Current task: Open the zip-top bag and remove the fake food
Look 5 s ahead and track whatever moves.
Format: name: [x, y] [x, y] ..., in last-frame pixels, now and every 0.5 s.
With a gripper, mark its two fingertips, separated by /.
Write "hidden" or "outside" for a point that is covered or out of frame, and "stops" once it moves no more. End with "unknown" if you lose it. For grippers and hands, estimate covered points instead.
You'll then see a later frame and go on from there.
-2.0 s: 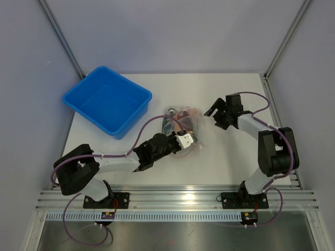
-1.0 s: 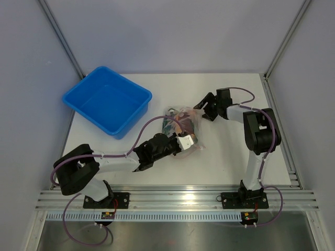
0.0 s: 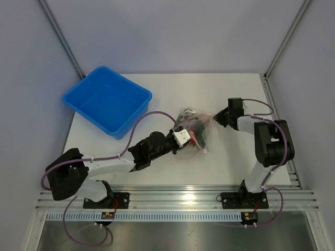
clear zip-top bag: [193, 132] [196, 129] [196, 127] [197, 126] [198, 124] [197, 124] [197, 124] stops
brown and orange fake meat slice: [190, 130] [189, 129] [186, 124] [181, 124] [173, 124] [157, 126] [131, 101] hidden hidden [123, 108] [116, 115]
slim green fake pepper: [181, 120] [187, 118] [191, 116] [193, 116] [193, 116] [189, 118] [188, 119] [188, 119] [187, 119] stops
red fake chili pepper: [193, 137] [197, 133] [198, 133] [199, 133] [200, 131] [199, 132] stops
dark green fake cucumber: [200, 135] [204, 132] [206, 130] [208, 130] [208, 129] [207, 129] stops
peach-colored fake egg: [206, 119] [212, 119] [215, 119] [218, 120] [219, 119] [218, 118] [218, 118] [218, 118] stops
fake green onion: [185, 116] [193, 114] [196, 113] [199, 113] [200, 114] [198, 115] stops
robot's left gripper: [187, 135]/[188, 138] [181, 130]/[182, 132] [175, 127]/[176, 129] [169, 125]/[170, 126] [160, 124]/[162, 125] [143, 125]/[145, 126] [122, 102]/[125, 102] [109, 92]/[112, 91] [112, 90]/[115, 90] [117, 92]/[124, 92] [115, 88]/[132, 86]
robot's right gripper: [214, 118]/[214, 118] [224, 118]/[224, 118] [228, 119]/[228, 119] [232, 120]/[232, 120] [233, 120]/[233, 120] [232, 120]/[232, 120] [232, 120]/[232, 120] [232, 120]/[232, 120] stops

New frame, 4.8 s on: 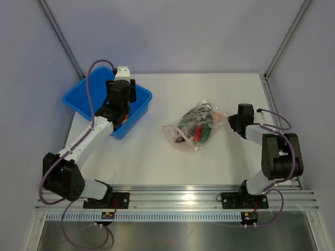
clear zip-top bag: [195, 126] [195, 127] [195, 127] [194, 128] [195, 128] [197, 126] [199, 125] [199, 125] [200, 125] [201, 126] [203, 126]
brown and orange fake meat slice: [118, 115] [113, 115] [109, 116] stops
grey fake fish: [186, 132] [185, 132] [185, 133] [185, 133] [185, 133] hidden hidden hidden hidden hidden [175, 135]
slim green fake pepper: [186, 120] [185, 121] [184, 122] [183, 123] [184, 123] [188, 119] [191, 115] [191, 114] [192, 114] [192, 116] [191, 119]
fake green onion: [196, 116] [195, 116] [195, 117] [194, 117] [194, 117] [196, 114] [198, 112] [198, 112] [199, 112] [200, 113] [204, 115]
robot's left gripper: [114, 91]/[128, 90] [134, 97]/[150, 99] [148, 125]/[162, 130] [161, 138]/[172, 146] [167, 142]/[177, 150] [172, 129]/[184, 139] [174, 129]/[186, 140] [178, 134]/[187, 142] [179, 135]/[186, 141] [175, 139]/[180, 144] [171, 137]/[176, 143]
robot's right gripper: [230, 119]/[230, 119] [229, 120]/[229, 120] [228, 118]/[228, 118] [227, 118]/[227, 118] [227, 118]/[227, 118] [227, 118]/[227, 118] [226, 118]/[226, 118] [226, 118]/[226, 118] [227, 118]/[227, 118] [230, 118]/[230, 118] [237, 121]/[237, 121]

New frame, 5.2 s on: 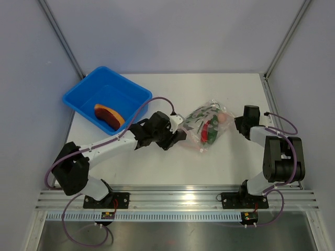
clear zip-top bag: [204, 126] [203, 126] [201, 126] [200, 126] [199, 126] stops
grey fake fish: [175, 135] [169, 132] [158, 118] [132, 94] [124, 95] [124, 101] [125, 106] [126, 110] stops
slim green fake pepper: [191, 120] [190, 120] [190, 120] [188, 121] [188, 122] [187, 122] [186, 122] stops
robot's left gripper: [167, 139]/[173, 145] [158, 142]/[164, 148] [142, 131]/[149, 137] [122, 109]/[130, 111] [116, 104]/[123, 103] [115, 107]/[124, 105] [108, 104]/[124, 100] [110, 100]/[123, 91] [129, 114]/[142, 110] [146, 123]/[161, 126] [163, 132]/[175, 138]

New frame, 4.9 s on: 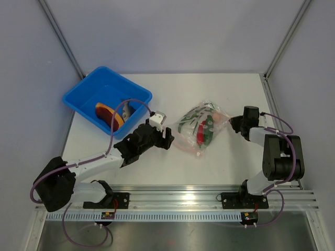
slim green fake pepper: [184, 124] [185, 124] [187, 121] [190, 116] [190, 116] [186, 118] [182, 117] [180, 117] [182, 117] stops
red fake chili pepper: [200, 134] [200, 134] [200, 134] [198, 132] [198, 132] [196, 131] [190, 129] stops
dark green fake cucumber: [208, 132] [208, 132] [208, 132] [207, 132] [207, 132] [204, 131] [199, 130] stops
peach-colored fake egg: [216, 118] [216, 118] [216, 118] [215, 117] [216, 117] [215, 118] [210, 118] [208, 118] [208, 119] stops
fake green onion: [198, 117] [198, 117] [199, 117] [199, 113] [199, 112] [197, 112] [193, 111] [192, 111] [192, 111] stops
robot's left gripper: [161, 131]/[173, 137] [171, 136]/[179, 140] [176, 139]/[183, 143] [176, 130]/[186, 135] [173, 130]/[183, 134] [165, 129]/[175, 132] [160, 127]/[170, 129] [161, 128]/[172, 131] [166, 124]/[176, 128] stops
robot's right gripper: [231, 120]/[231, 120] [230, 120]/[230, 120] [230, 120]/[230, 120] [229, 119]/[229, 119] [231, 113]/[235, 122] [217, 100]/[227, 109] [210, 108]/[219, 114] [214, 113]/[214, 113] [215, 109]/[215, 109] [213, 107]/[218, 110] [196, 102]/[205, 105]

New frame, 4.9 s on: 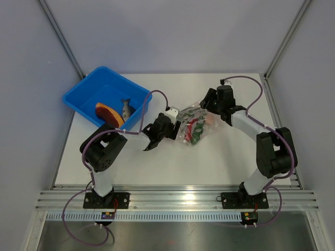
clear zip-top bag: [195, 123] [196, 124] [196, 125] [196, 126] [197, 127] [198, 128] [197, 127] [197, 127] [196, 126] [201, 124] [202, 123]
slim green fake pepper: [183, 118] [183, 119] [183, 120] [182, 123] [182, 124] [182, 125] [181, 124] [180, 124] [179, 128] [177, 129] [170, 123]
red fake chili pepper: [189, 130] [190, 130] [190, 131] [191, 132] [191, 132] [192, 132] [192, 132] [192, 132] [191, 132] [196, 129] [197, 127]
dark green fake cucumber: [197, 131] [198, 132] [198, 132] [198, 133] [198, 133] [199, 133] [199, 133] [199, 133] [199, 133] [204, 131] [206, 129]
peach-colored fake egg: [209, 120] [209, 121] [209, 121] [209, 122] [210, 123] [212, 122] [211, 122] [211, 122] [210, 120] [217, 121] [221, 121]
fake green onion: [193, 113] [193, 114] [193, 115] [193, 117] [193, 117] [194, 117] [194, 115] [193, 114] [193, 114] [200, 113] [203, 112]
robot's left gripper: [166, 125]/[177, 130] [167, 124]/[177, 130] [167, 126]/[177, 132] [167, 126]/[177, 132] [172, 129]/[175, 130] [174, 129]/[176, 130] [173, 129]/[175, 130] [172, 128]/[175, 130] [170, 133]/[172, 135] [169, 133]/[171, 135] [161, 129]/[164, 130]
robot's right gripper: [200, 104]/[209, 107] [186, 106]/[193, 108] [176, 109]/[183, 110] [175, 116]/[182, 116] [174, 117]/[181, 117] [178, 115]/[186, 116] [195, 107]/[207, 110] [205, 106]/[219, 110] [211, 113]/[211, 113] [222, 116]/[222, 116] [226, 115]/[226, 115]

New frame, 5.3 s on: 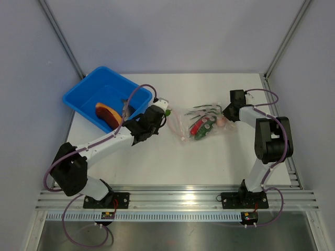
clear zip-top bag: [200, 122] [198, 122] [198, 123] [197, 123] [197, 124] [197, 124] [196, 125] [195, 126] stops
slim green fake pepper: [162, 116] [145, 104] [118, 96] hidden hidden hidden hidden [95, 116] stops
fake green onion: [203, 111] [203, 111] [202, 112] [201, 113] [200, 113] [200, 114] [200, 114] [198, 115] stops
robot's left gripper: [152, 124]/[155, 125] [135, 116]/[139, 117] [115, 111]/[118, 110] [102, 107]/[104, 105] [103, 112]/[109, 108] [103, 111]/[113, 104] [115, 112]/[126, 106] [137, 118]/[146, 117] [152, 124]/[160, 125] [163, 134]/[168, 134] [168, 133]/[173, 133]
robot's right gripper: [226, 116]/[226, 116] [226, 116]/[226, 116] [225, 116]/[225, 116] [224, 117]/[224, 117] [223, 117]/[223, 117] [223, 117]/[223, 117] [222, 117]/[222, 117] [221, 116]/[221, 116] stops

